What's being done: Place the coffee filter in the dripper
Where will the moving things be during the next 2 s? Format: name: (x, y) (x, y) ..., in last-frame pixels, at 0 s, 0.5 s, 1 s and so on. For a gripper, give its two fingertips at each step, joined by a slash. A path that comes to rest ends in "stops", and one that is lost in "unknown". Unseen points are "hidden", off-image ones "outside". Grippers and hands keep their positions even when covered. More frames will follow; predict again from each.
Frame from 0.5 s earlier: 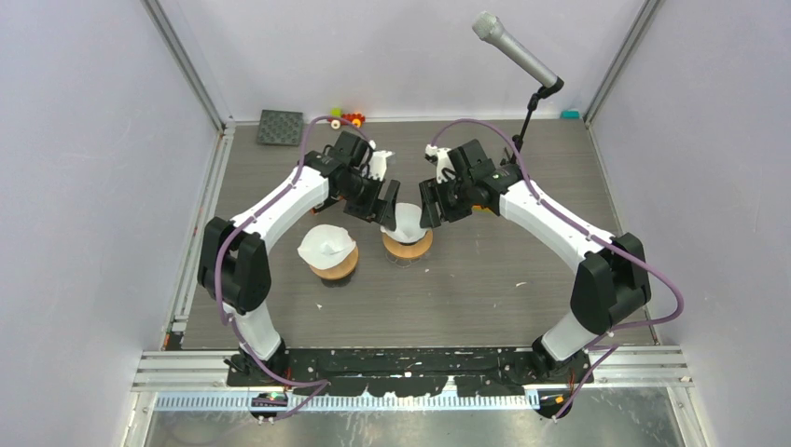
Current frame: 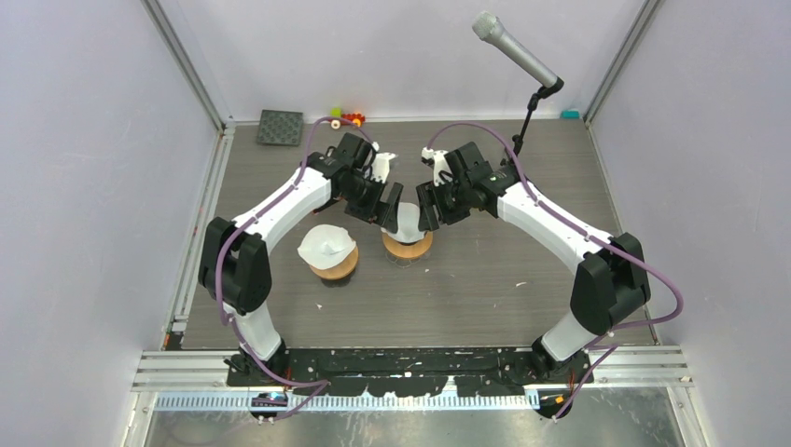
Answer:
robot's left gripper: (373, 221)/(397, 229) (374, 212)/(400, 221) (357, 185)/(385, 196) (285, 158)/(320, 162) (265, 155)/(304, 159)
robot's right gripper: (420, 228)/(438, 221) (416, 221)/(434, 214) (430, 195)/(449, 188) (470, 157)/(501, 153) (486, 148)/(521, 145)

